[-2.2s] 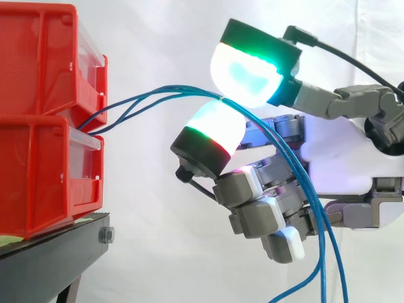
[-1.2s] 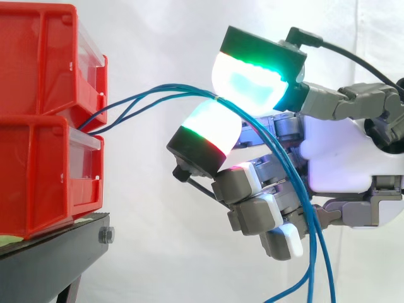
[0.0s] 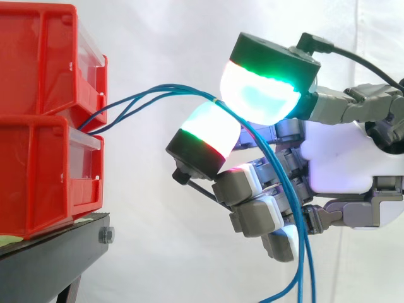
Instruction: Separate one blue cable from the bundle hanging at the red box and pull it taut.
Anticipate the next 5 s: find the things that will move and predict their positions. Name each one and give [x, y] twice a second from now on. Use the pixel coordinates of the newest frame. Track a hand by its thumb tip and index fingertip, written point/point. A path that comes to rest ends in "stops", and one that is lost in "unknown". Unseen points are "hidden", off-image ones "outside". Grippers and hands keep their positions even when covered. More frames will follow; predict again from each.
blue cable: [223, 105] [219, 109] [216, 112] [213, 114] [211, 117] [208, 120] [207, 121] [209, 118] [211, 115] [218, 113] [225, 114]
blue cable: [228, 110] [224, 114] [219, 118] [215, 120] [212, 122] [207, 126] [205, 127] [207, 124] [209, 122] [216, 118] [224, 119]
blue cable: [221, 105] [217, 109] [213, 113] [211, 115] [209, 118] [205, 121] [204, 122] [206, 120] [208, 117] [214, 114] [223, 115]
small yellow tie: [215, 100] [210, 104] [206, 107] [204, 110] [202, 113] [198, 116] [197, 117] [199, 115] [202, 112] [208, 109] [215, 110]
robot hand with glowing fingertips: [247, 119]/[222, 105] [244, 122]/[216, 109] [242, 126]/[212, 112] [244, 131]/[210, 116] [243, 135]/[209, 118] [242, 140]/[205, 121] [242, 142]/[204, 121] [244, 139]/[206, 119] [246, 135]/[208, 117] [252, 135]/[214, 115] [254, 134]/[220, 115]

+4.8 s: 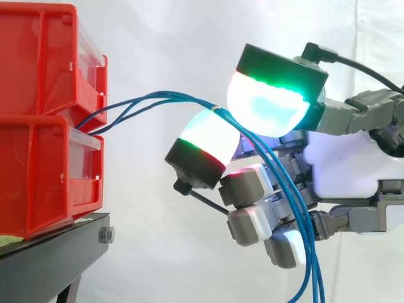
blue cable: [226, 112] [225, 117] [226, 109] [227, 113] [224, 113] [221, 112] [218, 112] [223, 114] [220, 114] [222, 109] [220, 82]
blue cable: [225, 117] [223, 121] [224, 112] [225, 115] [222, 115] [219, 116] [216, 116] [221, 119] [218, 119] [220, 113] [222, 83]
blue cable: [223, 114] [222, 118] [223, 109] [225, 112] [221, 112] [218, 112] [214, 112] [220, 116] [217, 115] [220, 110] [235, 96]
small yellow tie: [215, 108] [214, 112] [222, 107] [220, 110] [217, 110] [214, 110] [211, 110] [212, 110] [212, 112] [218, 108] [224, 83]
robot hand with glowing fingertips: [254, 131]/[220, 113] [254, 138]/[218, 117] [269, 145]/[225, 113] [246, 122]/[225, 114] [251, 130]/[223, 115] [257, 139]/[221, 116] [262, 147]/[218, 116] [251, 126]/[220, 116] [252, 134]/[219, 117] [277, 156]/[224, 114] [268, 131]/[229, 89]

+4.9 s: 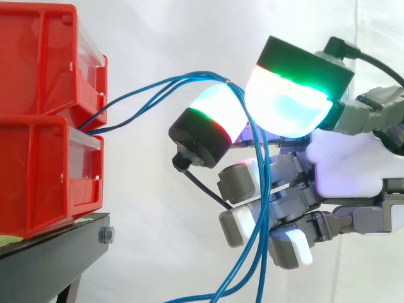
blue cable: [222, 80] [213, 92] [207, 109] [205, 113] [206, 114] [211, 110] [219, 108] [231, 107] [230, 109] [236, 110] [237, 110]
blue cable: [224, 81] [211, 93] [205, 110] [201, 115] [202, 116] [209, 113] [217, 111] [229, 108] [229, 109] [236, 110] [235, 110]
blue cable: [237, 92] [226, 109] [210, 116] [203, 115] [202, 114] [210, 113] [220, 111] [234, 110] [231, 111] [240, 113] [240, 114]
small yellow tie: [228, 81] [207, 87] [196, 101] [196, 107] [198, 108] [202, 103] [207, 99] [217, 97] [218, 99] [222, 100] [224, 102]
robot hand with glowing fingertips: [271, 131]/[232, 87] [256, 131]/[218, 97] [246, 134]/[206, 112] [250, 144]/[205, 117] [253, 147]/[206, 119] [253, 141]/[211, 114] [253, 132]/[217, 109] [250, 121]/[226, 107] [264, 132]/[226, 109] [258, 123]/[232, 109] [259, 124]/[233, 109]

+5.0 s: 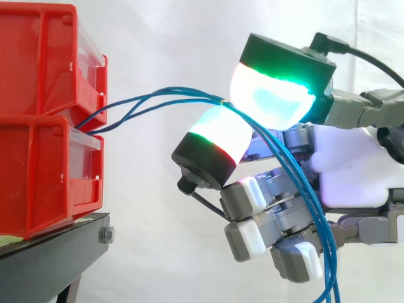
blue cable: [237, 110] [242, 114] [243, 117] [243, 119] [244, 123] [247, 128] [249, 134] [251, 135] [252, 118] [252, 101] [255, 92]
blue cable: [235, 110] [240, 111] [237, 116] [234, 121] [226, 129] [201, 150] [175, 171] [154, 188] [150, 190] [145, 192] [149, 193]
blue cable: [240, 114] [197, 149] [187, 155] [178, 162] [169, 168] [163, 174] [157, 181] [151, 187] [147, 189] [142, 192] [146, 193]
small yellow tie: [224, 102] [202, 139] [195, 148] [188, 157] [182, 172] [181, 205] [180, 239] [177, 269] [169, 284] [161, 299] hidden
robot hand with glowing fingertips: [259, 124]/[233, 109] [273, 135]/[247, 110] [265, 131]/[245, 113] [256, 127]/[243, 117] [249, 125]/[242, 121] [253, 131]/[245, 126] [256, 138]/[248, 132] [262, 140]/[255, 133] [281, 126]/[279, 118] [299, 111]/[303, 104] [311, 102]/[311, 93]

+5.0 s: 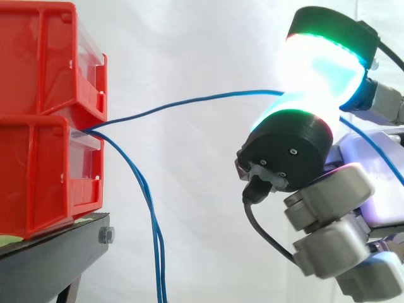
blue cable: [255, 92] [255, 94] [271, 90] [272, 114] [270, 121] [268, 122] stops
robot hand with glowing fingertips: [311, 102]/[311, 93] [306, 103]/[307, 95] [288, 96]/[285, 90] [288, 119]/[281, 115] [289, 127]/[282, 123] [290, 128]/[283, 125] stops

